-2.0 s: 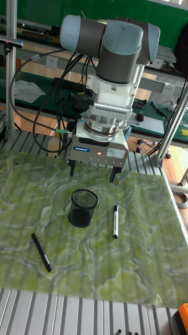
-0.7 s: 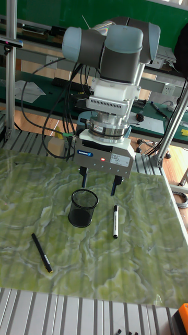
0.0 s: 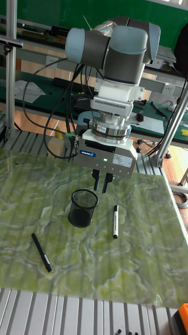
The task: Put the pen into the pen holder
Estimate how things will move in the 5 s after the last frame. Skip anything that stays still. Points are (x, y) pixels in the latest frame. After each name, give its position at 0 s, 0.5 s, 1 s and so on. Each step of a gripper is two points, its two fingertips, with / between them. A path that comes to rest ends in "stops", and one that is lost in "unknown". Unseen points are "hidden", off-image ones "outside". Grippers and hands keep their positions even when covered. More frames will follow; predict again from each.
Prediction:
robot gripper: (95, 190)/(103, 193) (96, 191)/(100, 192) (97, 191)/(101, 192) (98, 191)/(102, 192) (98, 191)/(102, 192) (96, 190)/(100, 191) (94, 189)/(99, 190) (96, 189)/(100, 190) (96, 194)/(101, 195) (94, 217)/(99, 218) (105, 221)/(110, 222)

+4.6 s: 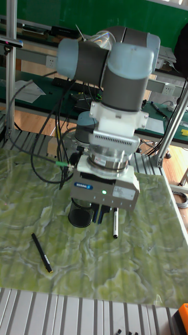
robot gripper: (94, 222)/(99, 223) (107, 221)/(112, 222) (117, 220)/(121, 221) (112, 220)/(116, 221) (109, 222)/(113, 223) (107, 223)/(111, 224) (104, 223)/(108, 224) (106, 224)/(110, 225) (109, 225)/(113, 226) (111, 227)/(115, 227) (112, 230)/(116, 230)

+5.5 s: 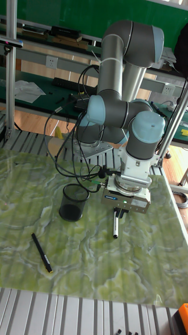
black mesh pen holder: (74, 203) (69, 201) stops
robot gripper: (117, 217)/(121, 218) (119, 210)/(122, 211) (120, 208)/(123, 209) (117, 211)/(120, 212) (115, 214)/(119, 215) (116, 215)/(120, 216) (114, 215)/(121, 216) (112, 215)/(120, 216) (111, 214)/(119, 215) (112, 215)/(119, 216) (112, 216)/(119, 217)

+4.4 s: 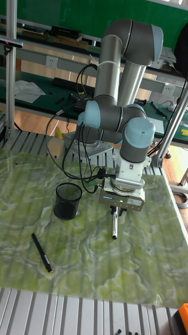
white marker with black cap: (115, 223) (115, 223) (115, 223) (115, 224) (115, 225) (114, 221) (112, 219) (108, 218) (104, 218) (102, 219) (100, 221)
robot gripper: (112, 215)/(120, 216) (112, 215)/(119, 217) (112, 216)/(118, 217) (113, 217)/(118, 218) (113, 217)/(118, 219) (112, 214)/(118, 215) (110, 212)/(116, 213) (105, 211)/(111, 212) (101, 210)/(107, 211) (100, 211)/(106, 212) (97, 213)/(103, 214)

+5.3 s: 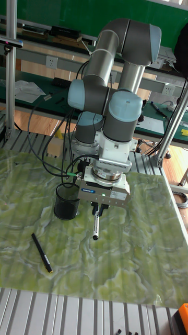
white marker with black cap: (97, 222) (98, 208) (98, 194) (97, 186) (91, 187) (85, 187) (82, 193) (80, 201) (78, 204) (78, 201) (78, 198)
robot gripper: (94, 215)/(100, 216) (94, 201)/(101, 202) (95, 187)/(102, 188) (93, 180)/(100, 181) (86, 181)/(93, 182) (80, 182)/(87, 183) (77, 188)/(84, 189) (73, 196)/(81, 197) (71, 200)/(79, 200) (72, 197)/(79, 197) (72, 194)/(79, 194)

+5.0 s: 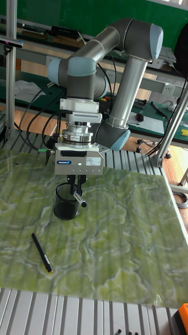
white marker with black cap: (78, 198) (78, 197) (77, 197) (77, 197) (76, 197) (75, 198) (73, 198) (71, 197) (71, 197) (72, 198) (70, 200)
robot gripper: (72, 194)/(79, 194) (72, 194)/(78, 194) (71, 194)/(78, 193) (70, 194)/(77, 194) (69, 195)/(76, 194) (68, 195)/(75, 194) (67, 195)/(75, 194) (65, 193)/(77, 192) (63, 193)/(78, 191) (63, 193)/(77, 192) (64, 195)/(74, 193)

